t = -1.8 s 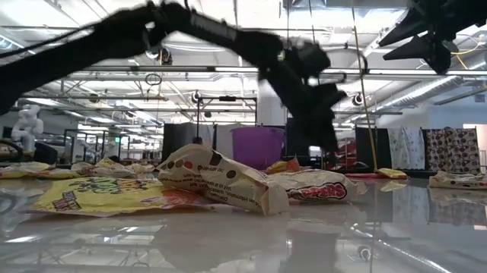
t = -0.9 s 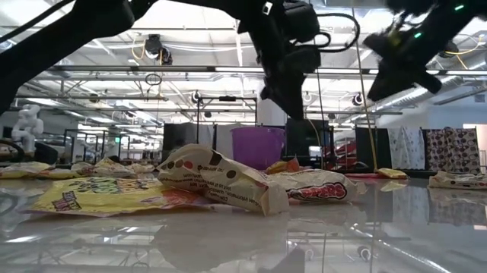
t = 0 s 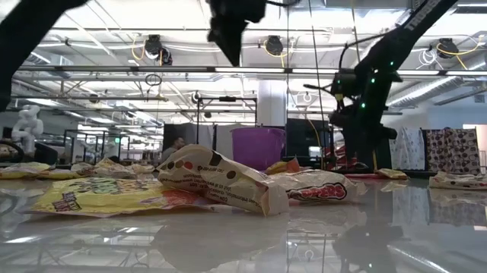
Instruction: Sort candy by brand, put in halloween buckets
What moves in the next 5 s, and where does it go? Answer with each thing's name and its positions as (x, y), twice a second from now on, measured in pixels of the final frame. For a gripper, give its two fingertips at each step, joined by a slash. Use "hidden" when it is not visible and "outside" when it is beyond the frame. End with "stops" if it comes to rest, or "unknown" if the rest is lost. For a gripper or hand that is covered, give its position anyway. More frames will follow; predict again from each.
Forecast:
red candy packet: (361, 175) (361, 175) (362, 176) (365, 175) (350, 148) (294, 94) (208, 84) (138, 82) (127, 157) (128, 176) (128, 176)
robot's left gripper: (232, 64)/(234, 63) (205, 70)/(208, 69) (215, 65)/(218, 63) (217, 63)/(220, 61) (208, 62)/(209, 61) (183, 84)/(182, 82) (129, 83)/(125, 80) (104, 76)/(98, 72) (121, 53)/(116, 48) (135, 89)/(128, 84) (148, 161)/(135, 160)
robot's right gripper: (347, 162)/(359, 164) (352, 168)/(363, 168) (361, 179)/(370, 180) (368, 182)/(371, 181) (362, 152)/(363, 153) (297, 71)/(297, 72) (215, 87)/(215, 88) (138, 91)/(138, 93) (146, 108)/(149, 122) (188, 58)/(191, 78) (200, 11)/(203, 31)

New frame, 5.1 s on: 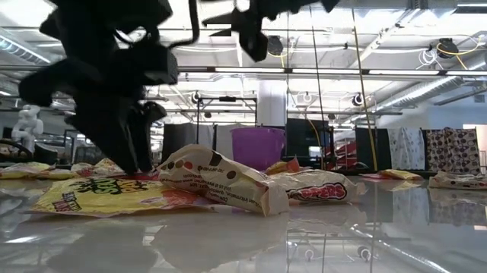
red candy packet: (128, 176) (128, 177) (129, 133) hidden hidden hidden hidden hidden hidden hidden hidden
robot's left gripper: (147, 171)/(132, 173) (148, 192)/(138, 194) (147, 136)/(143, 134) outside outside outside outside outside (168, 76)/(155, 63) (196, 160)/(179, 160) (185, 192)/(169, 195)
robot's right gripper: outside/(204, 17) outside outside outside outside/(233, 7) (226, 16)/(229, 25) (233, 32)/(235, 39) (234, 24)/(236, 34) (255, 41)/(257, 50) (275, 43)/(278, 52) (276, 43)/(279, 52)

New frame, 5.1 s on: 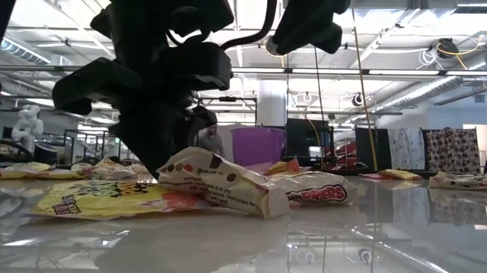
pink candy packet: (222, 174) (216, 160) (180, 27) hidden hidden hidden hidden hidden hidden hidden hidden
robot's left gripper: (184, 192)/(173, 194) (175, 168)/(175, 168) (147, 48)/(147, 48) outside outside outside outside (151, 17)/(144, 12) (233, 77)/(231, 74) (250, 126)/(250, 124) (257, 141)/(257, 140)
robot's right gripper: (276, 44)/(278, 53) (278, 48)/(280, 56) (272, 56)/(274, 62) (241, 39)/(245, 43) (236, 38)/(239, 42) (236, 38)/(239, 42) (239, 43)/(243, 46) (260, 61)/(263, 65) (320, 75)/(322, 81) (355, 50)/(356, 54) (365, 36)/(366, 43)

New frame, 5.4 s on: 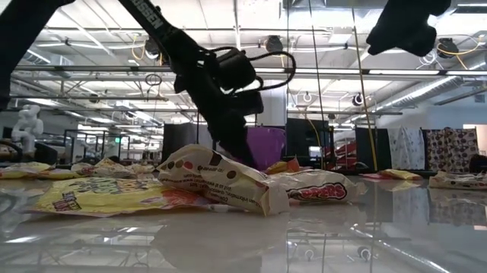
pink candy packet: hidden hidden hidden hidden (230, 116) (177, 52) hidden hidden hidden hidden hidden
robot's left gripper: (254, 167)/(254, 167) (252, 174)/(252, 175) (246, 176)/(246, 179) (233, 187)/(232, 189) (224, 143)/(224, 143) (147, 33)/(146, 32) outside outside outside outside outside
robot's right gripper: (370, 45)/(371, 54) (373, 48)/(373, 57) (374, 48)/(374, 57) (375, 48)/(376, 57) (374, 48)/(375, 57) (350, 54)/(353, 59) (337, 65)/(341, 69) (332, 70)/(337, 73) (332, 79)/(336, 82) (341, 95)/(346, 98) (343, 102)/(348, 104)

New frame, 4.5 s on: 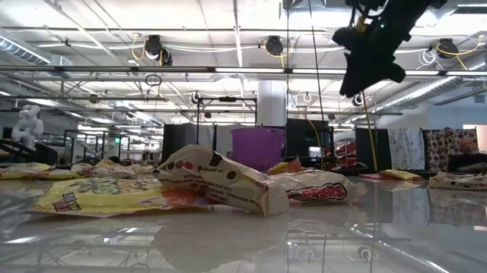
pink candy packet: (377, 176) (377, 176) (377, 176) (377, 176) (377, 176) (377, 176) (376, 176) (375, 176) (369, 162) (352, 124) (309, 72)
robot's left gripper: outside outside (176, 11)/outside outside outside outside outside outside outside outside outside
robot's right gripper: (341, 95)/(346, 98) (343, 102)/(348, 104) (355, 132)/(361, 133) (353, 156)/(366, 156) (362, 167)/(377, 168) (361, 168)/(375, 168) (365, 175)/(378, 175) (373, 179)/(380, 178) (370, 165)/(370, 165) (349, 118)/(349, 118) (315, 60)/(315, 60)

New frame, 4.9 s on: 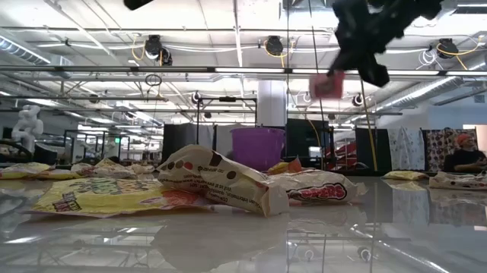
pink candy packet: (326, 86) (240, 19) (115, 49) (95, 113) (81, 172) (78, 182) (78, 180) (78, 179) (85, 180) (101, 133) (116, 63)
robot's left gripper: outside outside (47, 2)/outside (65, 8)/outside (70, 9)/outside (136, 47)/(121, 36) (129, 132)/(100, 128) (128, 181)/(97, 183) (129, 200)/(111, 202) (153, 126)/(152, 126) outside
robot's right gripper: (325, 74)/(325, 74) (239, 5)/(239, 5) (108, 39)/(108, 39) (82, 89)/(82, 90) (89, 87)/(106, 106) (221, 50)/(231, 64) outside/(287, 4) outside/(294, 1) outside/(300, 6) outside/(301, 11) (287, 20)/(285, 25)

